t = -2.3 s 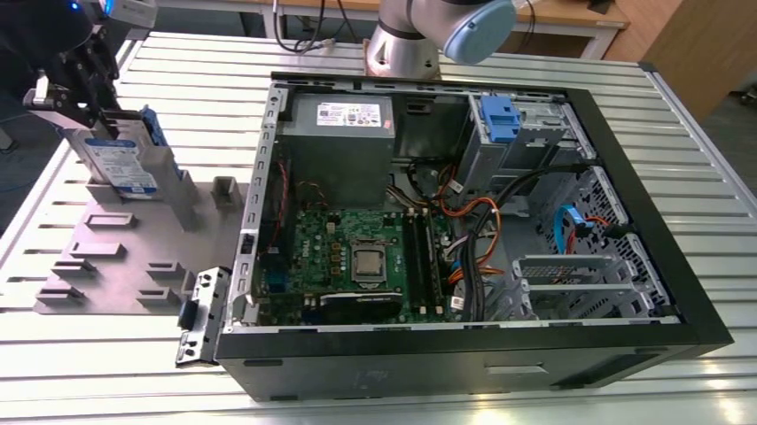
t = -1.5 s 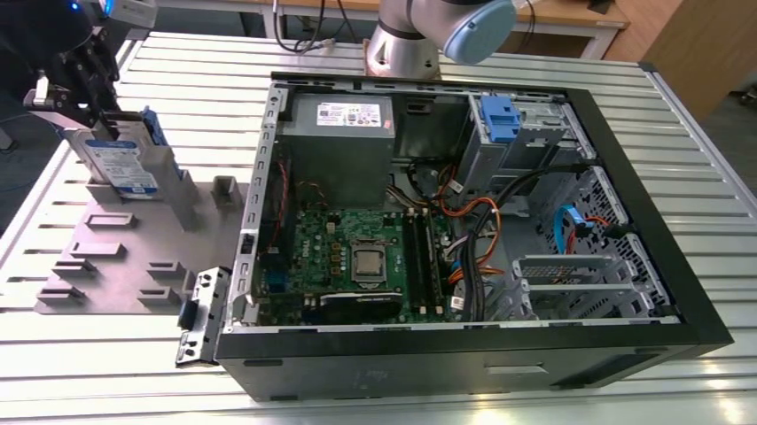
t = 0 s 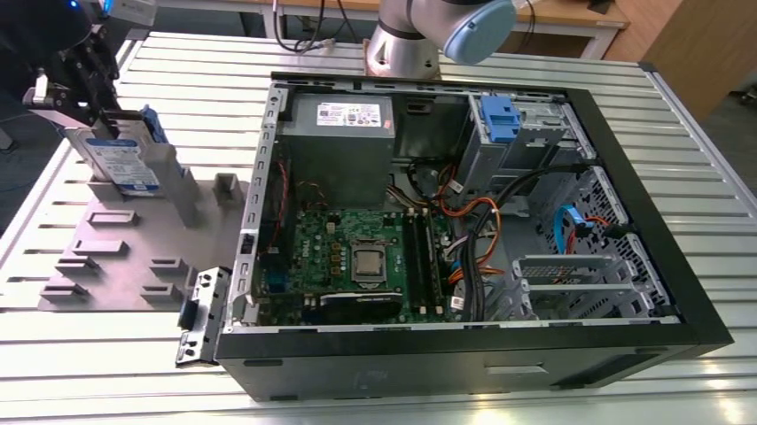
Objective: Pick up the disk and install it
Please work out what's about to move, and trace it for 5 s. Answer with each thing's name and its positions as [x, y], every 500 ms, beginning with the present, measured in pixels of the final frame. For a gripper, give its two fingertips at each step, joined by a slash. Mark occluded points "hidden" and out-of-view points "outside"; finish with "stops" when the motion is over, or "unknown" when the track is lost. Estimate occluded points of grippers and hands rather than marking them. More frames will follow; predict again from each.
hard disk in blue caddy: [129, 156] [129, 154] [129, 153] [129, 153] [128, 153] [125, 147] [118, 136] [109, 123] [100, 110] [91, 95] [82, 79]
gripper: [119, 121]/[111, 137] [118, 120]/[110, 135] [118, 119]/[110, 134] [117, 119]/[110, 134] [117, 119]/[110, 134] [114, 113]/[106, 128] [108, 102]/[99, 117] [99, 86]/[90, 102] [90, 70]/[80, 86] [81, 54]/[70, 69] [70, 35]/[59, 50]

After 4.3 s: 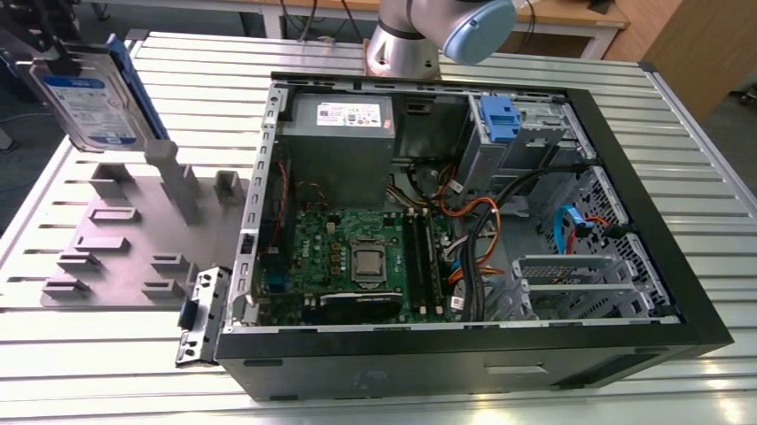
hard disk in blue caddy: [95, 102] [86, 86] [77, 70] [70, 56] [63, 43] [56, 30] [52, 22] [51, 20] [53, 20] [62, 20] [71, 21]
gripper: [84, 61]/[75, 76] [74, 43]/[64, 58] [63, 23]/[51, 38] [51, 2]/[39, 17] outside outside outside outside outside outside outside

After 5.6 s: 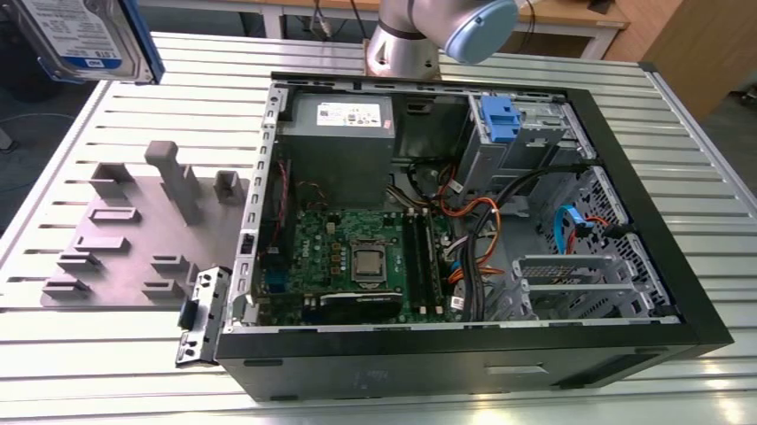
hard disk in blue caddy: [82, 21] [96, 22] [110, 22] [127, 23] [145, 24] [168, 25] [192, 26] [214, 27] [236, 27] [257, 28] [278, 28]

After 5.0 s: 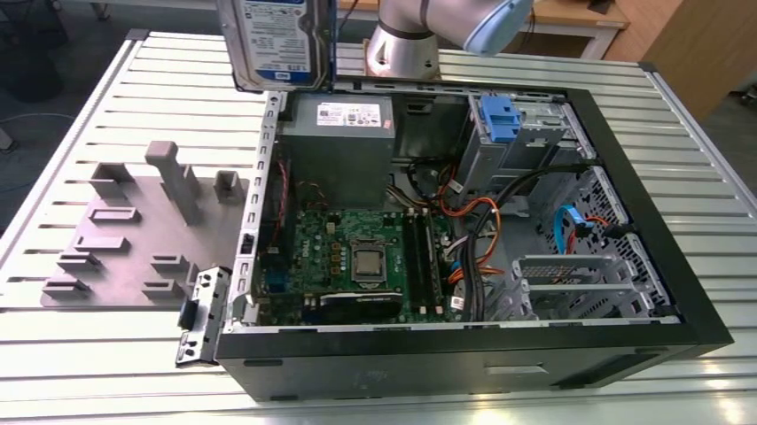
hard disk in blue caddy: [278, 28] [296, 29] [305, 29] [310, 29] [312, 29] [316, 30] [320, 30] [324, 31] [329, 31] [334, 31] [339, 32]

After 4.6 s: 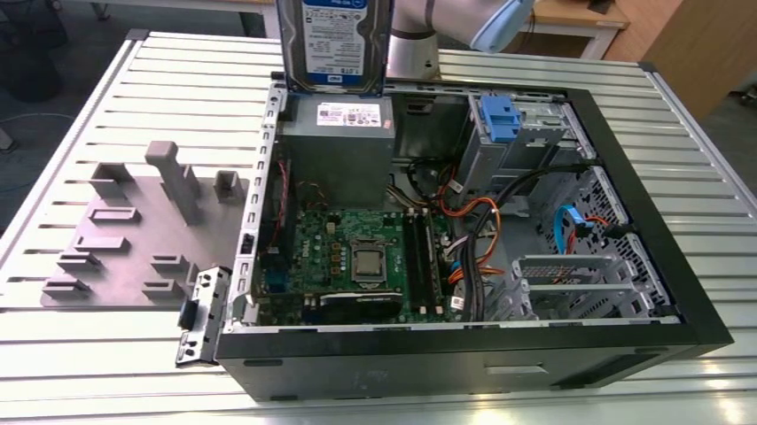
hard disk in blue caddy: [335, 31] [339, 32] [343, 32] [348, 32] [349, 32] [350, 32] [351, 32] [352, 32] [359, 32] [371, 33] [381, 34]

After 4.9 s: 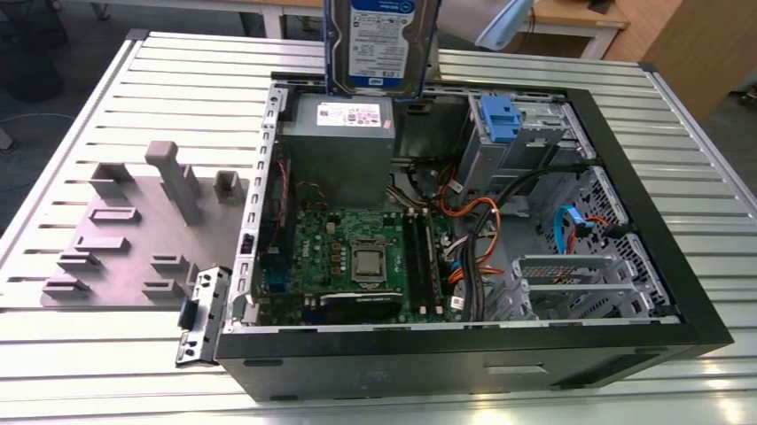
hard disk in blue caddy: [380, 34] [386, 35] [392, 36] [396, 37] [397, 39] [397, 41] [397, 42] [398, 48] [400, 54] [400, 60] [401, 67]
gripper: outside outside outside outside outside outside outside/[407, 1] outside/[408, 7] outside/[409, 13] [408, 5]/[410, 20] [409, 12]/[412, 27]

